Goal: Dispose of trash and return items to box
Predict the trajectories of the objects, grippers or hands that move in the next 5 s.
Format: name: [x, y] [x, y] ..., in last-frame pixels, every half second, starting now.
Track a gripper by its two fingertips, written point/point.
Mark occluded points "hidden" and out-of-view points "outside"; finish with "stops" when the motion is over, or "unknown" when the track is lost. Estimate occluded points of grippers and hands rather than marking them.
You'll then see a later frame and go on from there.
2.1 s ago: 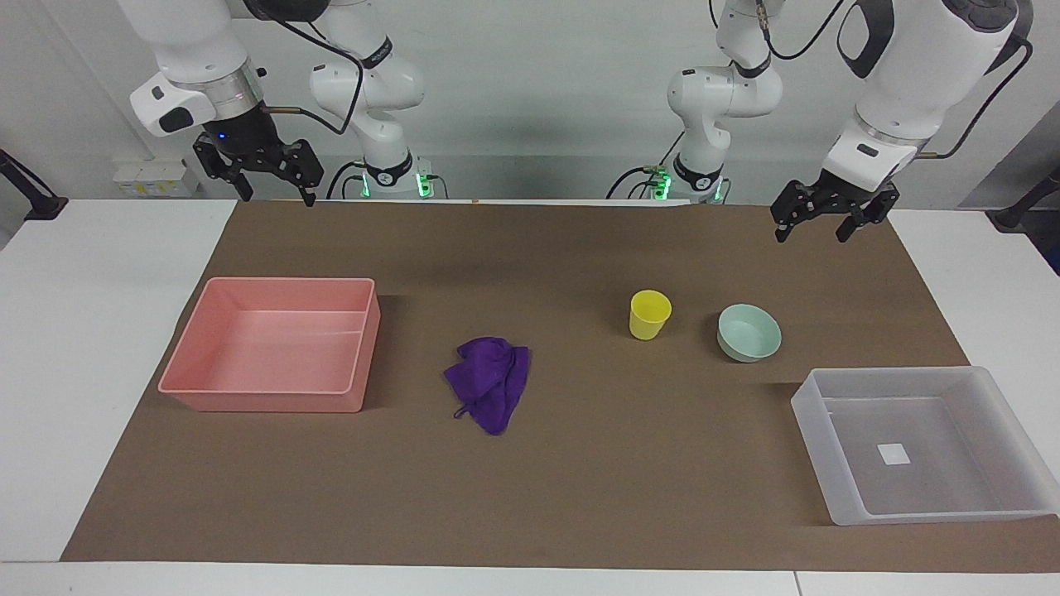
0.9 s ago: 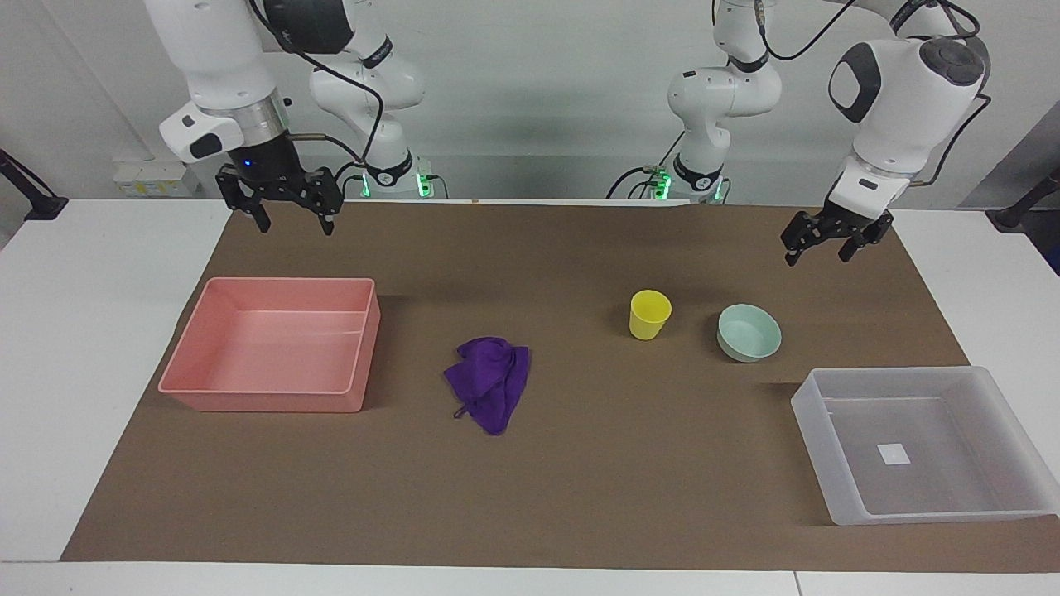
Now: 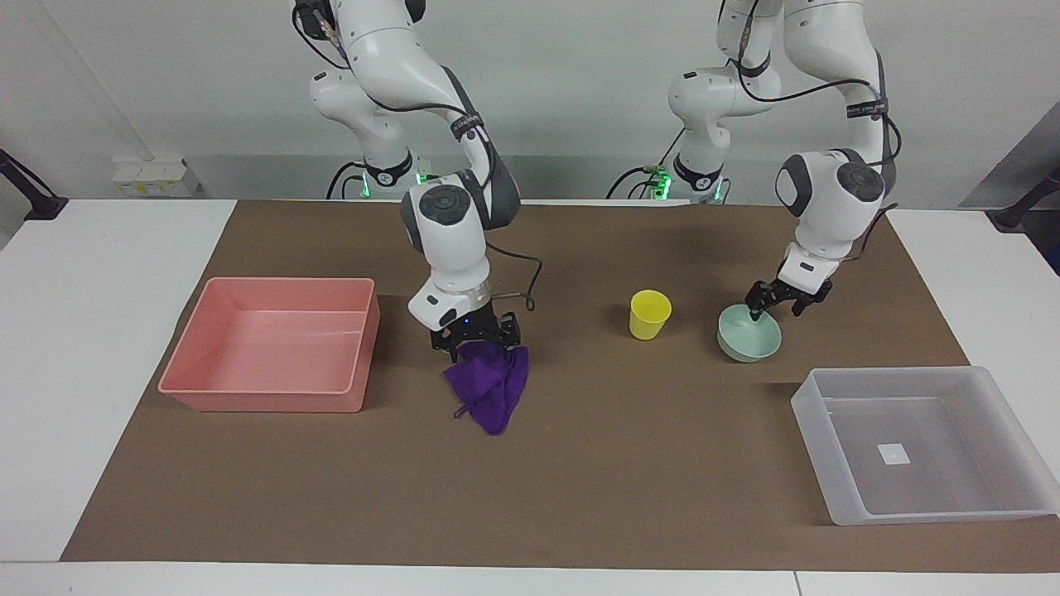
purple cloth: [489, 382] [490, 387] [493, 387] [454, 364] [351, 338] [255, 342] [287, 357] stops
pale green bowl: [749, 333] [749, 322] [770, 312] [832, 330] [900, 389] [886, 433] [872, 440] stops
robot's left gripper: [756, 320]/[795, 315] [765, 323]/[772, 323] [795, 314]/[797, 314] [865, 328]/[867, 328] [938, 395]/[940, 395] [916, 434]/[918, 434] [885, 437]/[915, 435] [878, 402]/[925, 400] [800, 344]/[853, 345] [672, 313]/[721, 319] [648, 301]/[693, 309]
robot's right gripper: [456, 359]/[503, 356] [472, 376]/[508, 373] [484, 376]/[489, 376] [461, 342]/[466, 342] [339, 316]/[345, 317] [242, 327]/[248, 328] [276, 352]/[281, 352] [271, 353]/[305, 357] [277, 324]/[327, 333] [240, 251]/[296, 261] [212, 205]/[271, 213]

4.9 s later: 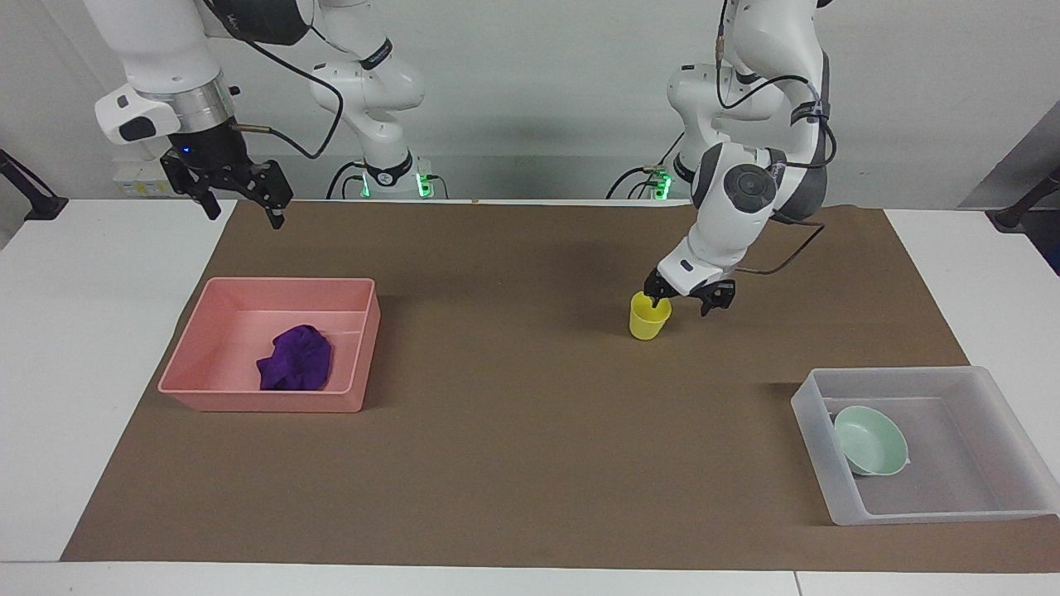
yellow cup: [649, 315] [649, 315] [646, 311] [693, 310] [791, 325] [863, 355] [880, 404] [881, 423] [886, 440] stops
robot's left gripper: [655, 307]/[701, 314] [652, 307]/[675, 312] [662, 315]/[663, 315] [704, 310]/[706, 310] [816, 321]/[818, 321] [909, 350]/[911, 350] [906, 404]/[907, 404] [909, 422]/[911, 423] [878, 412]/[925, 421] [868, 361]/[923, 370] [830, 275]/[886, 278]
robot's right gripper: [217, 215]/[276, 224] [214, 203]/[272, 210] [232, 203]/[290, 208] [236, 204]/[294, 209] [236, 204]/[294, 209] [237, 208]/[295, 213] stops

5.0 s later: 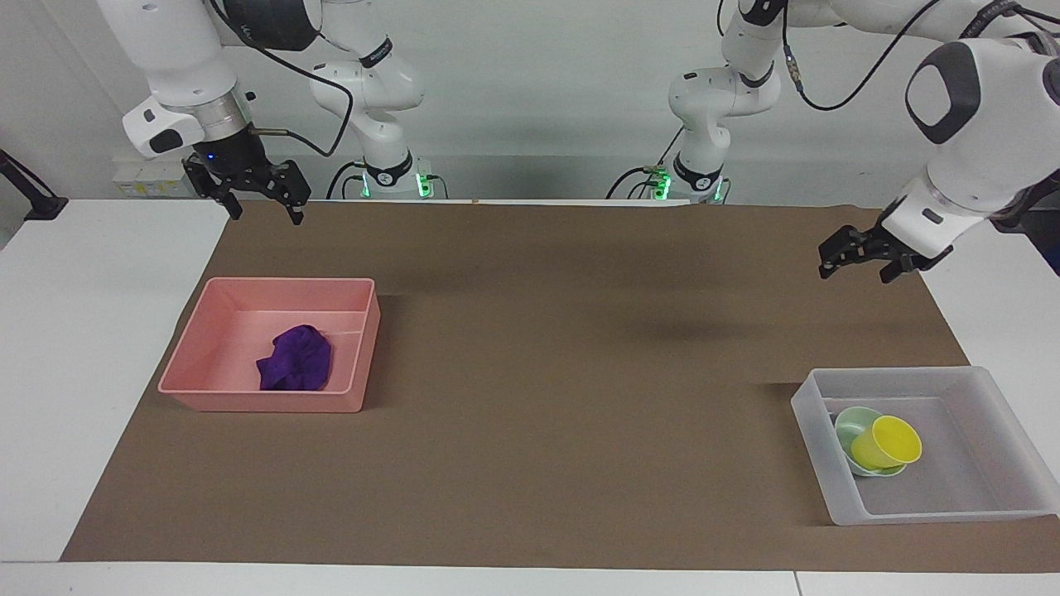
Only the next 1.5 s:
robot's left gripper: [829, 274]/[885, 277] [797, 218]/[854, 220] [812, 217]/[868, 217] unknown

